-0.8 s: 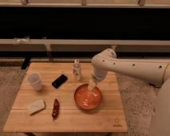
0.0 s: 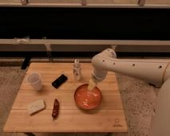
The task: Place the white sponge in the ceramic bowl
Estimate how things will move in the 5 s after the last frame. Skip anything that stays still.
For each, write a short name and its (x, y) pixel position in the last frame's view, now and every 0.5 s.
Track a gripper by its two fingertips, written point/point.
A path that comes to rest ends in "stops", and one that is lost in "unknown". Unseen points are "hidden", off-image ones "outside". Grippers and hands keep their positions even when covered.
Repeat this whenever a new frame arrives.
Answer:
robot's right gripper: (90, 90)/(100, 78) (90, 90)/(100, 78) (90, 90)/(100, 78) (90, 90)/(100, 78) (90, 90)/(100, 78) (87, 93)/(95, 78) (78, 109)/(81, 88) (62, 124)/(59, 99) outside/(29, 112) (29, 129)/(20, 107) (29, 124)/(21, 104)

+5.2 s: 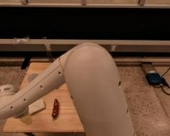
white sponge: (36, 107) (36, 107) (36, 107) (36, 107) (37, 107) (37, 105) (39, 97) (46, 85) (60, 76) (74, 75) (83, 81)
robot's right gripper: (29, 124)/(21, 105) (29, 118)/(22, 99) (32, 111)/(27, 94) (37, 112)/(33, 96) (41, 112)/(37, 99) (42, 107)/(41, 102) (42, 98)/(42, 97) (51, 84)/(51, 83) (63, 77)/(63, 76) (78, 76)/(78, 75) (85, 82)/(85, 81)

